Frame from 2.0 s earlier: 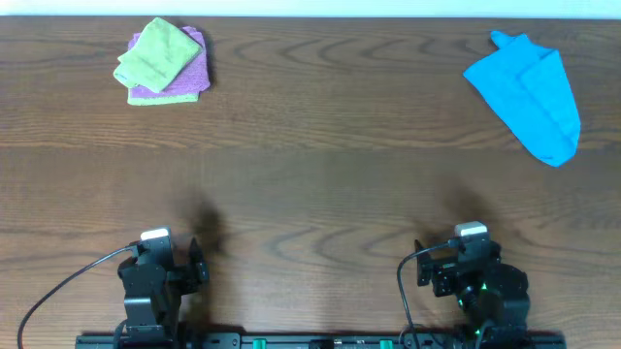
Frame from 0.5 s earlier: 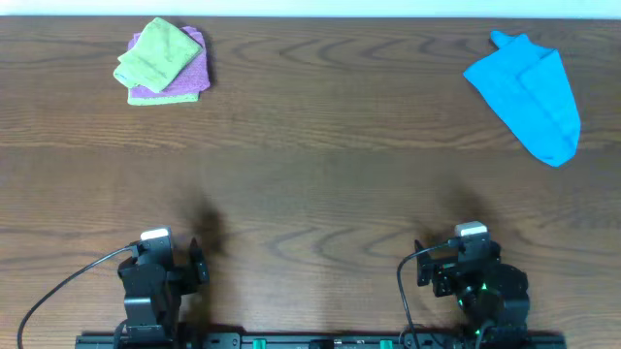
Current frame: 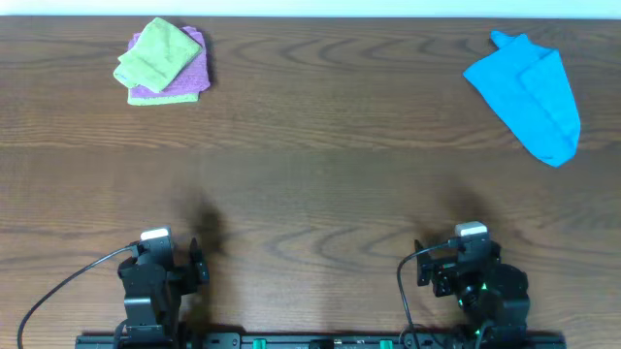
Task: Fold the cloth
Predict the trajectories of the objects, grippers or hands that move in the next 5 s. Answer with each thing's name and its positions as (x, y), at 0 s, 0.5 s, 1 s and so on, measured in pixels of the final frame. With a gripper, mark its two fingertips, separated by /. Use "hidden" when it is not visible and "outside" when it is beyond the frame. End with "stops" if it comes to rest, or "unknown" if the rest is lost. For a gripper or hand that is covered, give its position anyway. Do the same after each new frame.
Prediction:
robot's right gripper: (417, 243)/(464, 233) (432, 229)/(482, 232) (466, 149)/(518, 165) (516, 98)/(563, 122) (528, 77)/(578, 94) (518, 81)/(564, 94) (524, 84)/(567, 95) (524, 88)/(565, 100) (525, 88)/(561, 98) (527, 90)/(554, 97) (536, 93)/(542, 95)

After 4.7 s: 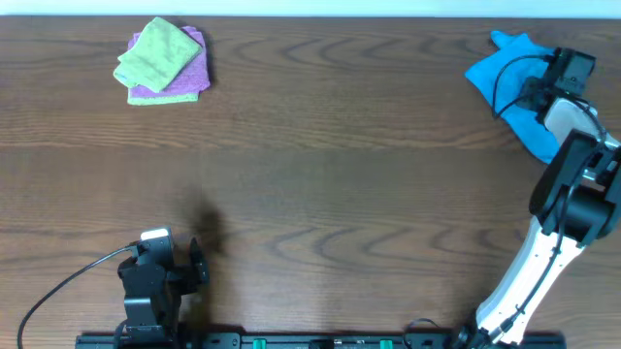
blue cloth: (533, 97) (531, 97) (526, 96) (475, 93) (392, 113) (330, 138) (318, 143) stops
robot's left gripper: (146, 247)/(193, 240) (146, 247)/(193, 240) (146, 247)/(193, 240) (146, 247)/(193, 240) (146, 247)/(193, 240) (146, 247)/(193, 240) (146, 247)/(193, 240) (146, 247)/(193, 240) (153, 246)/(200, 240) (169, 245)/(211, 236) (187, 234)/(225, 225)
robot's right gripper: (532, 91)/(547, 96) (534, 93)/(541, 94) (529, 92)/(529, 92) (456, 69)/(456, 69) (339, 105)/(339, 105) (266, 173)/(269, 170) (242, 185)/(274, 162) (304, 138)/(341, 136) (329, 177)/(366, 169) (348, 213)/(381, 216) (344, 217)/(376, 224)

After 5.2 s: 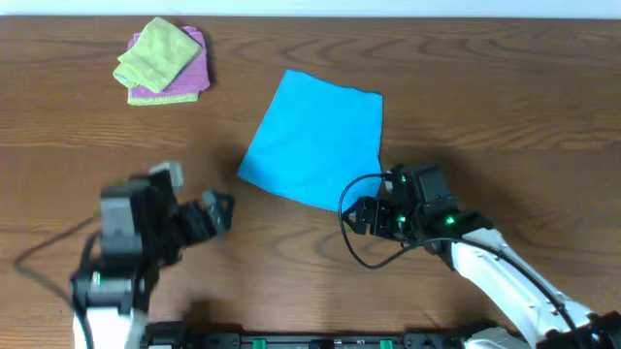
blue cloth: (318, 143) (318, 143) (318, 143) (319, 143) (320, 142) (321, 142) (320, 136) (316, 123) (313, 104) (313, 73) (314, 57)
robot's left gripper: (195, 208)/(233, 196) (234, 182)/(260, 165) (230, 177)/(257, 160) (237, 167)/(262, 151) (261, 168)/(269, 164) (267, 167)/(267, 167) (272, 169)/(272, 168) (263, 146)/(263, 146) (256, 93)/(256, 92) (255, 55)/(255, 54) (255, 39)/(255, 39)
robot's right gripper: (344, 216)/(376, 224) (348, 200)/(378, 214) (349, 200)/(378, 216) (348, 197)/(376, 213) (349, 198)/(378, 215) (352, 198)/(376, 215) (362, 205)/(363, 206) (364, 168)/(364, 168) (381, 92)/(381, 92) (380, 31)/(380, 31) (388, 27)/(388, 27)

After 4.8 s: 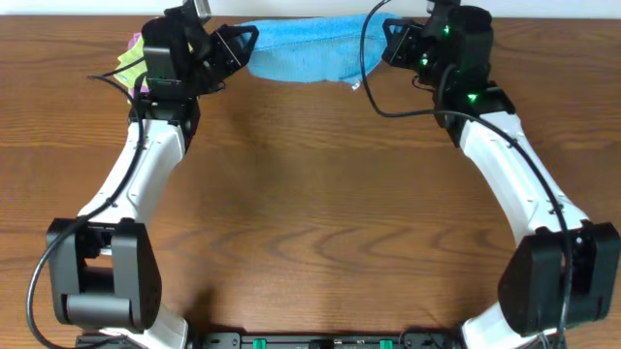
blue cloth: (313, 47) (314, 71) (315, 94) (299, 101) (285, 123) (270, 153) (271, 174) (275, 189) (275, 185) (275, 173) (277, 166)
robot's left gripper: (253, 36)/(254, 35) (258, 55)/(259, 55) (266, 89)/(267, 89) (242, 90)/(242, 90) (225, 123)/(225, 122) (214, 170)/(215, 170) (215, 211)/(216, 211) (224, 240)/(225, 240) (224, 227)/(224, 226) (220, 196)/(221, 196) (226, 175)/(227, 174)
robot's right gripper: (388, 23)/(388, 23) (387, 36)/(387, 36) (386, 82)/(386, 82) (359, 94)/(359, 94) (329, 138)/(329, 138) (317, 179)/(317, 179) (327, 221)/(327, 221) (338, 227)/(338, 227) (338, 213)/(338, 213) (334, 178)/(334, 178) (339, 156)/(339, 156)

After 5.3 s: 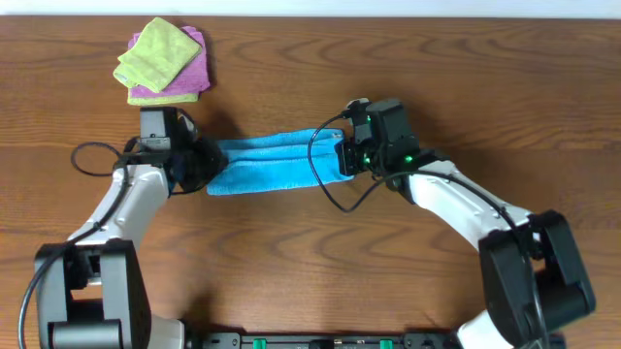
robot's left gripper: (224, 160)/(225, 159) (223, 154)/(223, 153) (222, 148)/(222, 147) (222, 149)/(222, 149) (205, 154)/(225, 142) (193, 148)/(218, 135) (217, 149)/(217, 149) (224, 158)/(225, 158) stops
robot's right gripper: (337, 147)/(337, 147) (336, 143)/(336, 143) (334, 139)/(334, 139) (332, 137)/(332, 137) (337, 135)/(360, 131) (339, 127)/(370, 123) (336, 140)/(372, 150) (334, 149)/(368, 162) (317, 156)/(351, 168) (314, 152)/(338, 160) (325, 145)/(325, 145)

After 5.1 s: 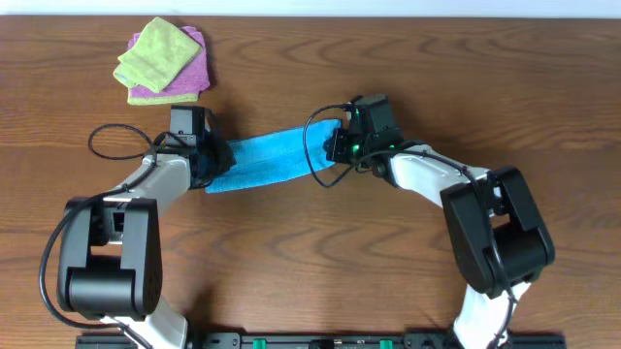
blue cloth: (276, 157) (282, 156) (281, 157) (271, 159) (264, 160) (260, 160) (259, 161) (257, 162) stops
robot's left gripper: (226, 158)/(226, 158) (246, 157)/(246, 156) (255, 157)/(256, 157) (235, 149)/(236, 149) (211, 150)/(212, 150) (204, 151)/(205, 151) (187, 154)/(187, 154) (182, 156)/(182, 156) (181, 156)/(182, 156) (176, 157)/(177, 156) (155, 163)/(176, 148)
robot's right gripper: (325, 146)/(325, 146) (333, 137)/(333, 137) (313, 144)/(313, 144) (289, 146)/(289, 146) (279, 148)/(279, 148) (261, 143)/(261, 143) (249, 156)/(249, 156) (242, 161)/(242, 161) (229, 171)/(242, 164) (217, 183)/(235, 173) (234, 174)/(259, 157)

